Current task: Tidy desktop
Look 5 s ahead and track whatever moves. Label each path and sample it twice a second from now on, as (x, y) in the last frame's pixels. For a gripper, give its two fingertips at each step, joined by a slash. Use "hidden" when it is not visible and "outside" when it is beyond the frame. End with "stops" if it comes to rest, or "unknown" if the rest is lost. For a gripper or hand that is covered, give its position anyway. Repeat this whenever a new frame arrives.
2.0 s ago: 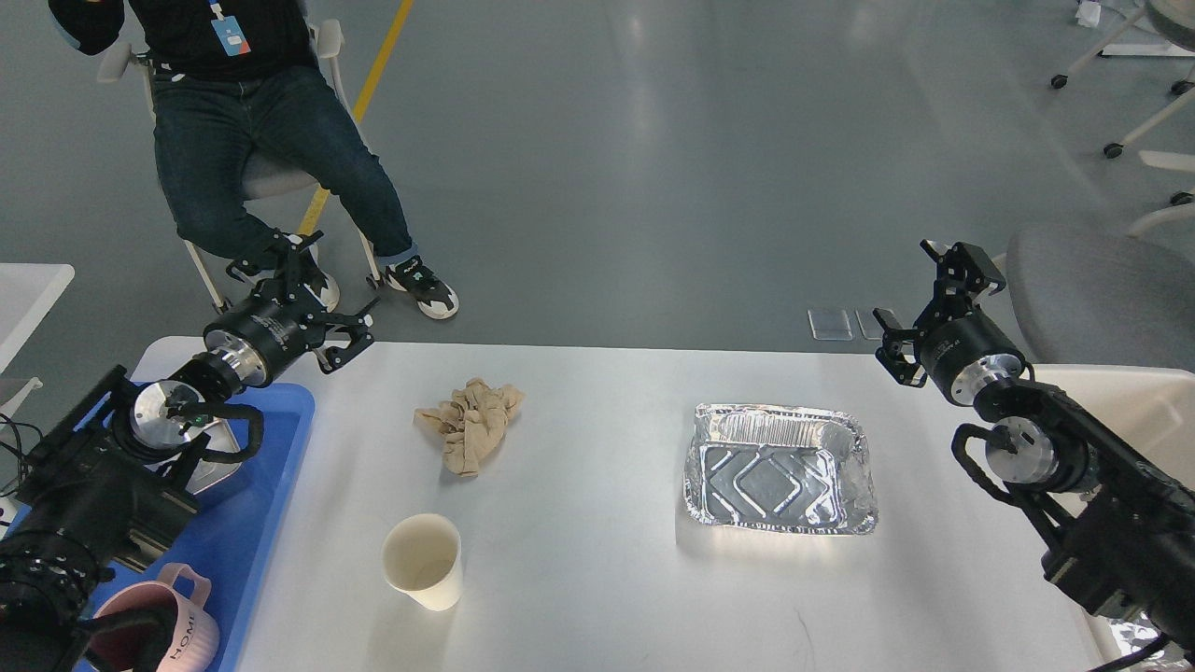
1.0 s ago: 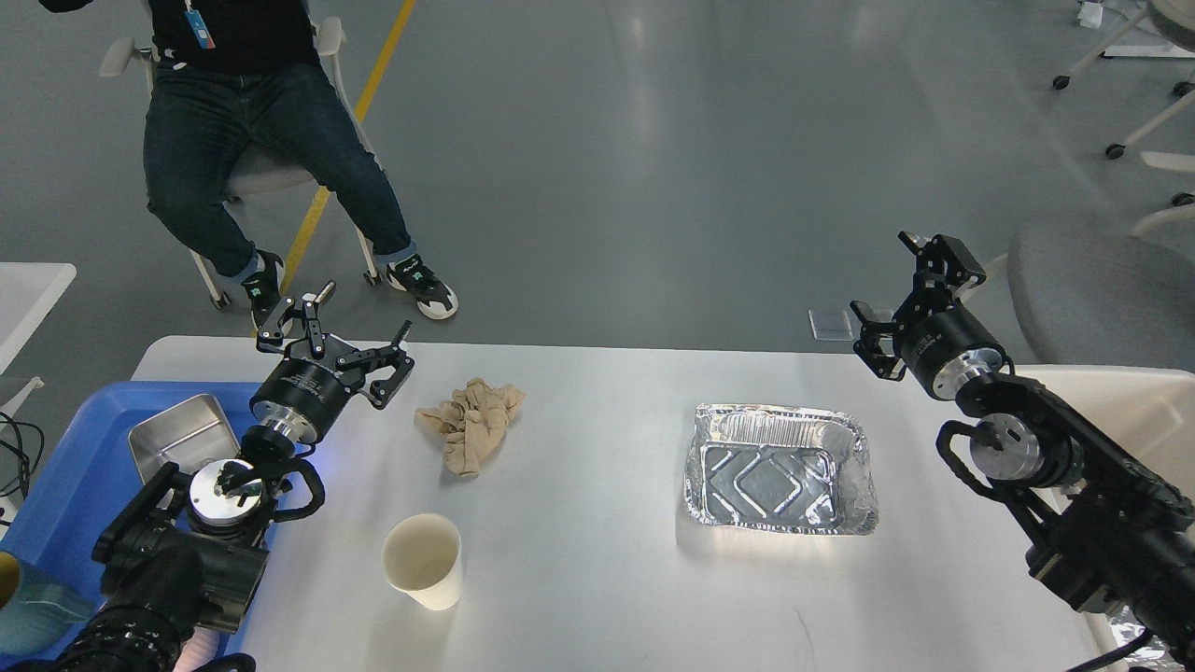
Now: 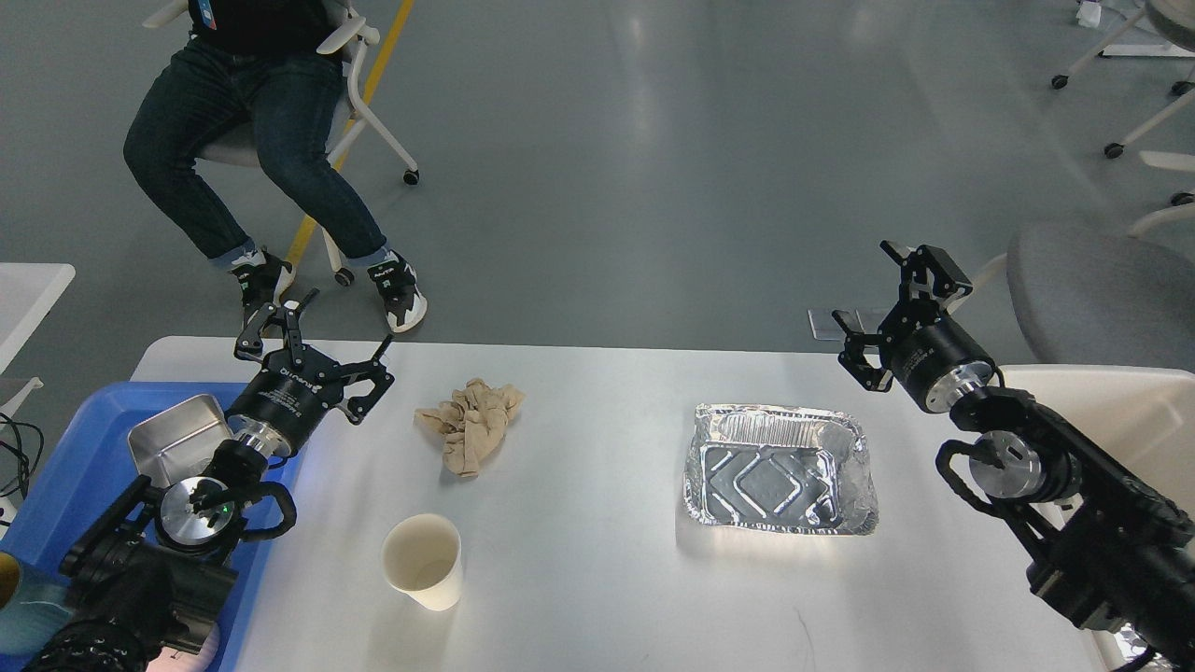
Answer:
robot's left gripper: (326, 293)/(392, 335) (329, 318)/(391, 362) (347, 340)/(406, 385) (353, 342)/(411, 388) (361, 349)/(417, 396) (365, 350)/(421, 397) (363, 349)/(419, 397) (363, 359)/(417, 407) stops
robot's right gripper: (881, 239)/(838, 302) (915, 305)/(910, 369) (1068, 281)/(1105, 336) (1142, 277)/outside (1149, 280)/outside (1148, 294)/outside (1090, 366)/(1168, 388) (1047, 375)/(1117, 406) (1039, 309)/(1095, 353) (1034, 307)/(1090, 352) (971, 417)/(1038, 439)

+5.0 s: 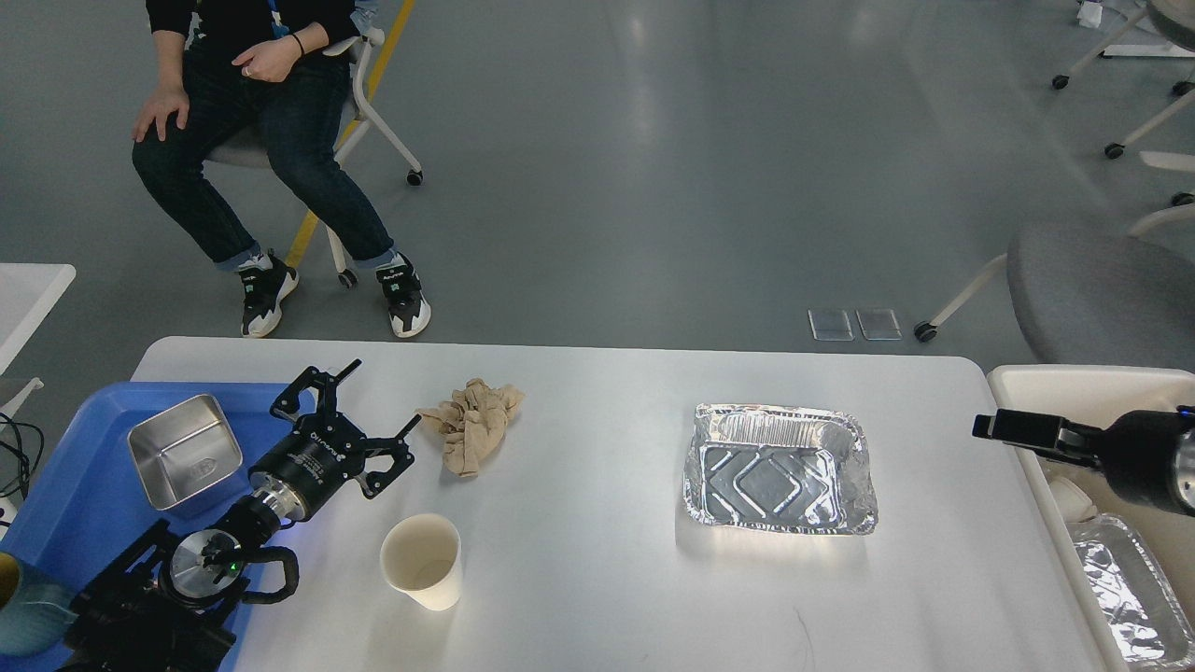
robot's left gripper: (367, 365)/(419, 415) (367, 372)/(418, 423) (353, 384)/(404, 435) (354, 386)/(405, 437) (354, 374)/(407, 425) (344, 369)/(398, 422) (338, 370)/(393, 423) (336, 382)/(390, 435) (324, 390)/(378, 443) (320, 392)/(374, 445) (319, 401)/(373, 453)
robot's right gripper: (971, 415)/(1039, 438) (908, 441)/(974, 453) (838, 429)/(900, 438) (824, 440)/(886, 453) (796, 450)/(857, 462) (794, 459)/(855, 470) (812, 433)/(874, 444) (841, 438)/(905, 450) (824, 455)/(887, 465) (822, 458)/(885, 468) (834, 456)/(894, 467)

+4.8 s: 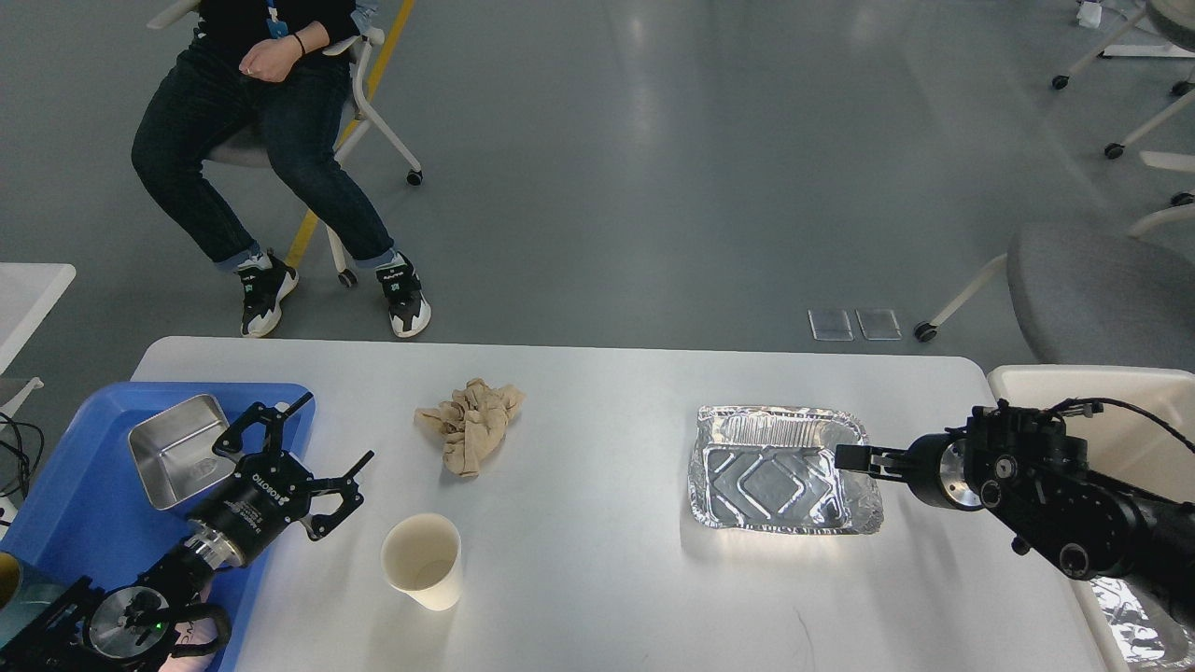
aluminum foil tray: (786, 470) (786, 470) (781, 467) (780, 459) (808, 436) (847, 392) (855, 378) (825, 360) (789, 345) (782, 369) (732, 400)
robot's left gripper: (319, 397)/(373, 450) (318, 401)/(372, 453) (315, 402)/(369, 455) (315, 402)/(369, 455) (320, 403)/(373, 456) (310, 401)/(363, 454) (290, 388)/(344, 443) (278, 384)/(332, 440) (257, 384)/(312, 440) (253, 375)/(308, 431) (246, 370)/(300, 428)
robot's right gripper: (833, 455)/(897, 467) (836, 468)/(882, 475) (843, 482)/(843, 482) (843, 470)/(843, 470) (874, 451)/(874, 451) (912, 420)/(912, 420) (919, 411)/(919, 411) (883, 398)/(883, 398) (850, 365)/(850, 365) (855, 383)/(855, 383) (804, 389)/(804, 389)

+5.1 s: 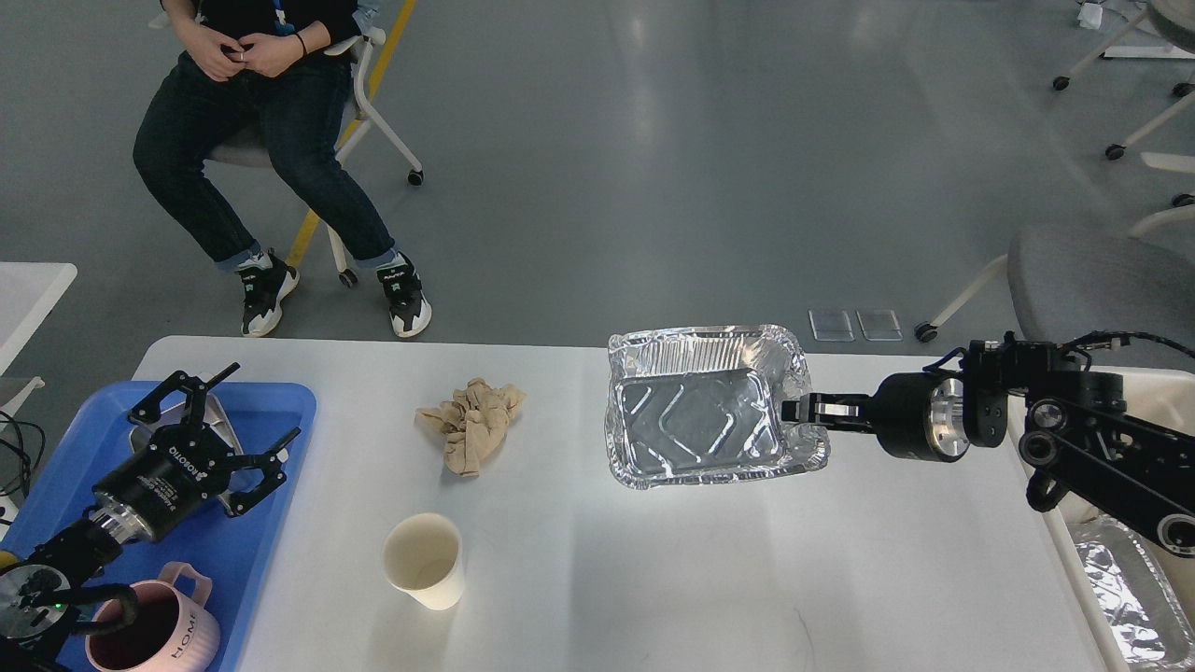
aluminum foil tray: (715, 407) (673, 424) (669, 409) (666, 395) (669, 371) (657, 370) (671, 374) (685, 365) (684, 349) (682, 342) (682, 338)
robot's left gripper: (246, 368)/(299, 426) (244, 369)/(297, 427) (242, 361)/(295, 419) (231, 369)/(284, 424) (228, 365)/(281, 421) (230, 357)/(284, 413) (147, 297)/(220, 347) (128, 286)/(172, 354) (121, 257)/(111, 331) (55, 324)/outside (46, 335)/outside
robot's right gripper: (781, 401)/(781, 401) (736, 421)/(736, 421) (730, 434)/(730, 434) (733, 417)/(733, 417) (736, 386)/(736, 386) (724, 382)/(724, 382) (741, 387)/(741, 387) (752, 381)/(752, 381) (750, 368)/(750, 368) stops

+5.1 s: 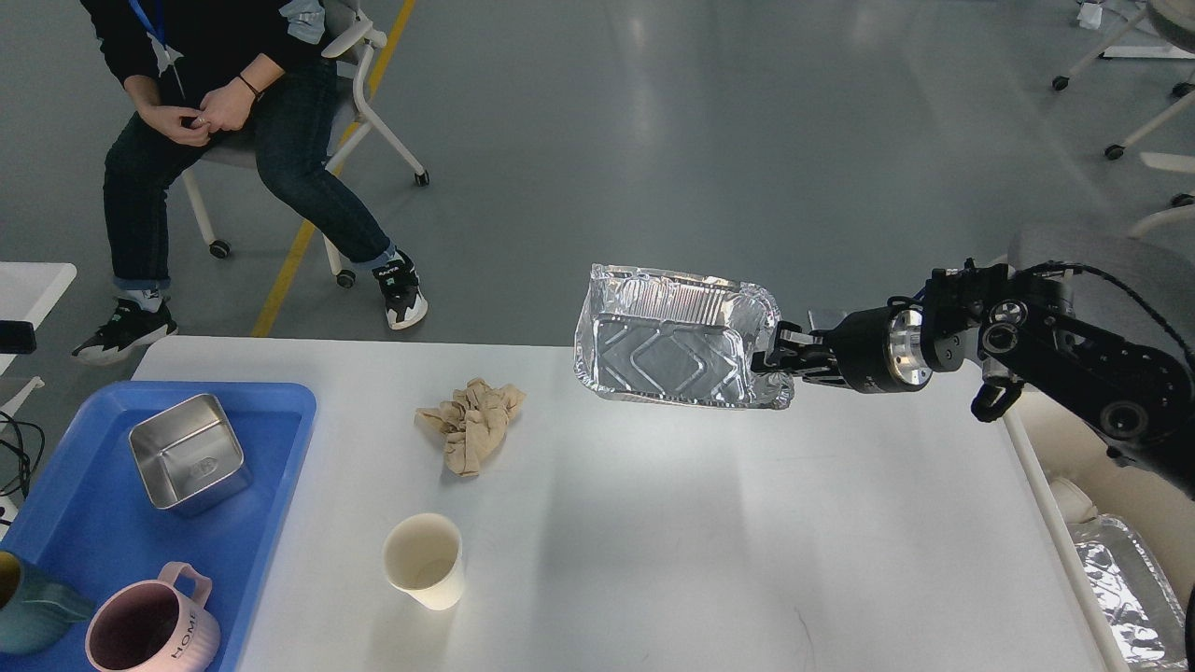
aluminum foil tray: (682, 338) (683, 338) (663, 342) (666, 347) (676, 347) (681, 347) (683, 355) (691, 363) (697, 367) stops
white paper cup: (424, 560) (424, 560) (424, 560) (424, 560) (424, 560) (424, 560) (424, 560) (421, 562) (403, 560) (363, 549) (333, 385)
robot's left gripper: (43, 333)/outside (101, 320)/(28, 355) (319, 308)/(249, 327) (359, 408)/(282, 413) (381, 471)/(306, 470) (407, 523)/(333, 521) (425, 551)/(352, 546) (404, 562)/(350, 556) (371, 566)/(371, 566) (338, 547)/(338, 547) (311, 396)/(311, 396)
robot's right gripper: (748, 359)/(748, 359) (748, 359)/(748, 359) (733, 362)/(733, 362) (733, 366)/(733, 366) (742, 367)/(742, 367) (747, 367)/(747, 367) (750, 373)/(750, 373) (751, 384)/(751, 384) (763, 390)/(763, 390) stops

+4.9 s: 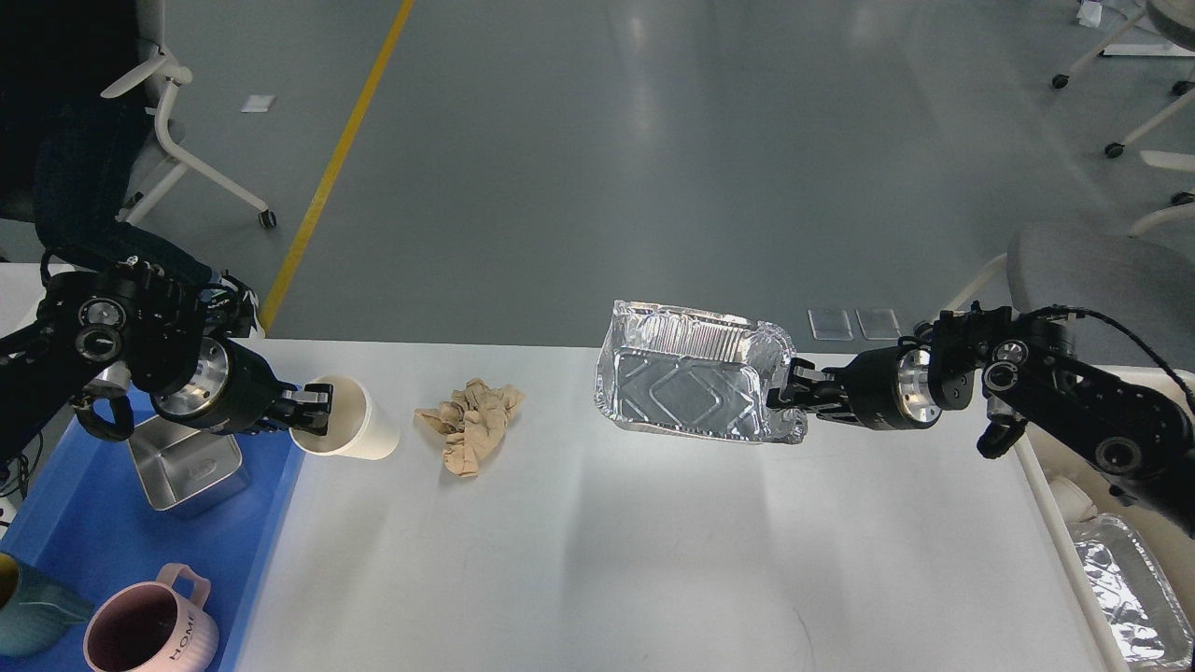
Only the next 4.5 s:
aluminum foil tray: (700, 373) (702, 372) (695, 369) (681, 378) (667, 388) (665, 388) (655, 387) (643, 392) (639, 395) (642, 401)
white paper cup: (344, 418) (326, 300) (372, 205) (491, 250) (609, 295) (657, 347) (648, 382) (656, 388) (661, 389) (693, 383)
robot's left gripper: (323, 438)/(323, 438) (275, 313)/(275, 313) (344, 215)/(344, 215) (521, 262)/(521, 262) (581, 299)/(581, 299) (631, 351)/(631, 351) (619, 384)/(619, 384) (630, 389)/(630, 389) (661, 389)/(595, 389) (670, 354)/(590, 358)
robot's right gripper: (764, 395)/(764, 395) (769, 395)/(769, 395) (760, 390)/(760, 390) (753, 396)/(753, 396) (736, 404)/(736, 404) (731, 405)/(731, 405) (722, 405)/(722, 405) (711, 408)/(711, 408) stops

